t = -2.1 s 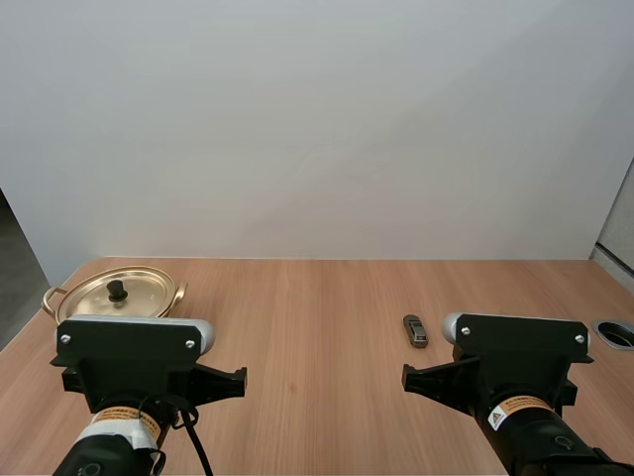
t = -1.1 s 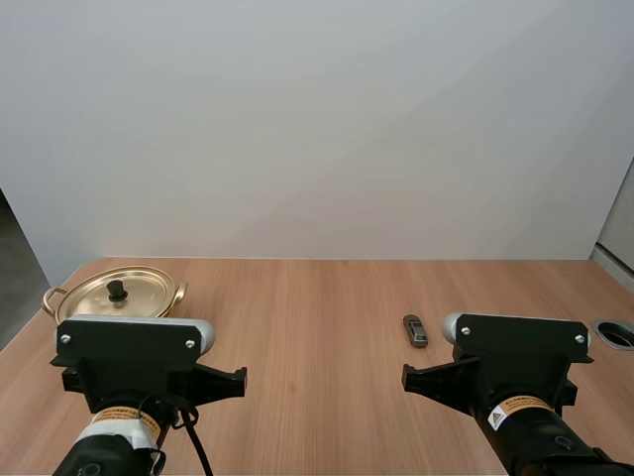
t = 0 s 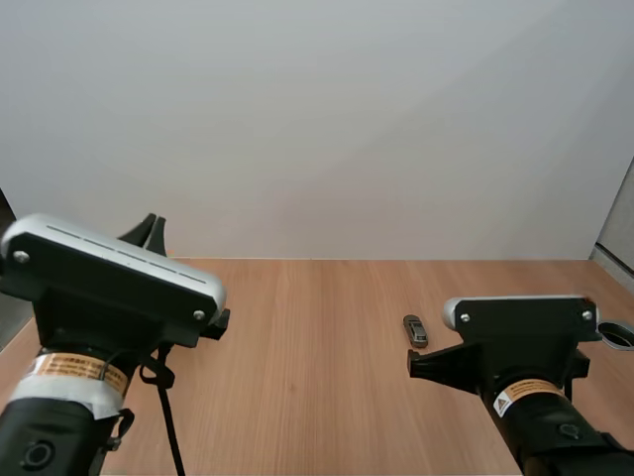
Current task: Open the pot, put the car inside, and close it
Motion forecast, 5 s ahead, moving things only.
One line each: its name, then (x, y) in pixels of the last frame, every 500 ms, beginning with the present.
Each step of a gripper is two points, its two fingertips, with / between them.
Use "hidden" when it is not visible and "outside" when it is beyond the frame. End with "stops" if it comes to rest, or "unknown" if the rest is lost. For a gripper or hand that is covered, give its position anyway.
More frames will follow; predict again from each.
gold pot lid with black knob: hidden (116, 300) (116, 300) (116, 300) (116, 300) (115, 302) (114, 292) (106, 215) (75, 75) (66, 56) (71, 60)
robot's left gripper: (150, 223)/(151, 224) (41, 216)/(41, 216) outside (26, 171)/(60, 179) (71, 248)/(118, 261) (84, 272)/(125, 283) (101, 290)/(121, 296) (93, 204)/(114, 209) (32, 39)/(65, 49) (24, 26)/(60, 37) (32, 34)/(67, 44)
robot's right gripper: (470, 324)/(470, 324) (497, 242)/(497, 242) (487, 255)/(487, 255) (480, 261)/(480, 261) (482, 263)/(482, 263) (484, 265)/(484, 265) (486, 267)/(486, 267) (477, 280)/(477, 280) (431, 280)/(460, 271) (411, 307)/(442, 298) (401, 313)/(432, 305)

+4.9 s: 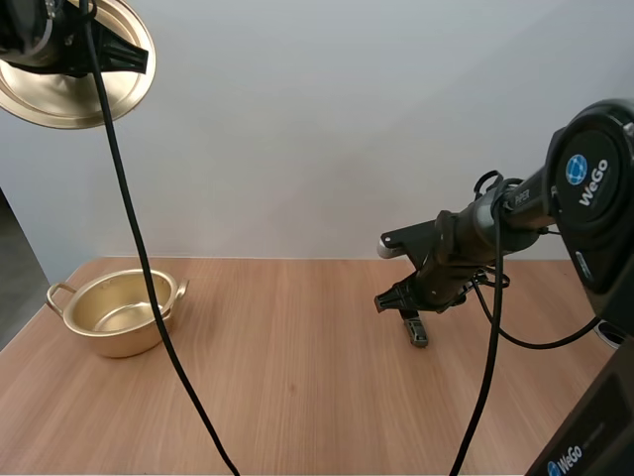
gold pot lid with black knob: (71, 59) (70, 63) (65, 56) (56, 26) (61, 30) (76, 163) (117, 266) (114, 289) (122, 299) (148, 287) (147, 290)
gold two-handled pot: (119, 312) (119, 312) (119, 312) (119, 312) (119, 312) (119, 312) (119, 312) (119, 315) (126, 317) (145, 315) (145, 315)
dark gray toy car: (415, 331) (416, 327) (311, 250) (224, 236) hidden (146, 311) (146, 311) hidden hidden (171, 314) hidden
robot's left gripper: (32, 31)/(67, 41) (31, 35)/(66, 45) (15, 20)/(55, 30) outside outside (48, 144)/(80, 153) (101, 253)/(123, 256) (85, 290)/(105, 292) (110, 292)/(130, 293) (135, 278)/(154, 277) (132, 278)/(151, 278)
robot's right gripper: (402, 311)/(433, 302) (406, 327)/(424, 321) (302, 251)/(319, 243) (161, 265)/(176, 249) (116, 307)/(142, 276) (222, 249)/(222, 249) (306, 209)/(306, 209) (335, 186)/(335, 185) stops

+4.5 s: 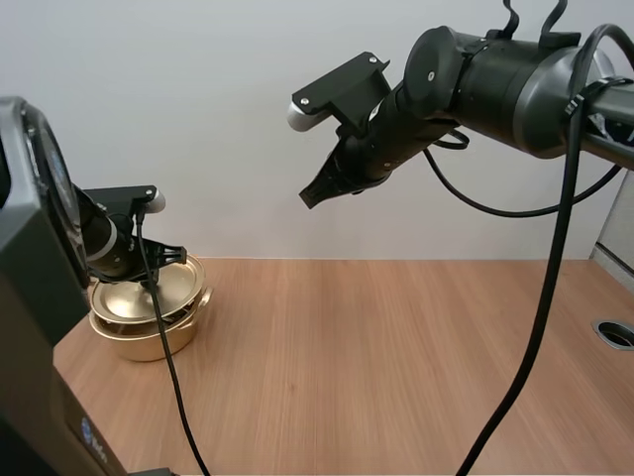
robot's left gripper: (135, 278)/(154, 277) (132, 278)/(151, 278) (127, 291)/(162, 289) (130, 201)/(180, 203) (165, 202)/(222, 207) (171, 243)/(236, 252) (137, 254)/(208, 258) (152, 290)/(217, 291) (160, 313)/(222, 312) (134, 346)/(196, 336) (154, 335)/(215, 332)
robot's right gripper: (335, 180)/(335, 180) (333, 181)/(333, 181) (333, 181)/(333, 181) (341, 181)/(341, 181) (411, 165)/(411, 165) (457, 187)/(457, 187) (491, 223)/(491, 223) (488, 228)/(488, 228) (473, 241)/(473, 241) stops

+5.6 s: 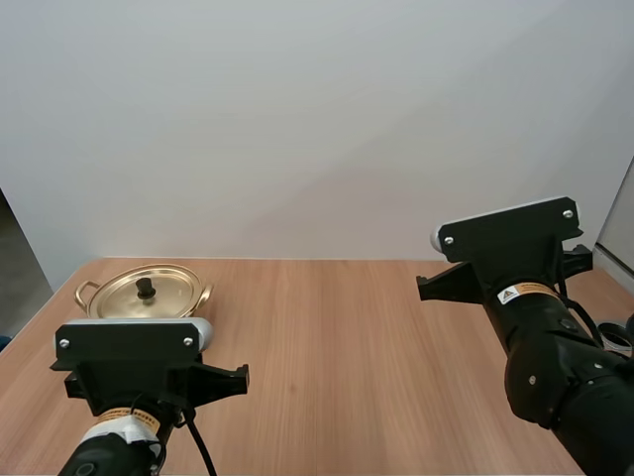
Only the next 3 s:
robot's left gripper: (161, 337)/(208, 335) (184, 335)/(185, 335) stops
robot's right gripper: (480, 239)/(480, 239) (455, 296)/(455, 296) (432, 329)/(432, 329) (432, 349)/(432, 349) (445, 347)/(445, 347) (447, 348)/(447, 348) unknown

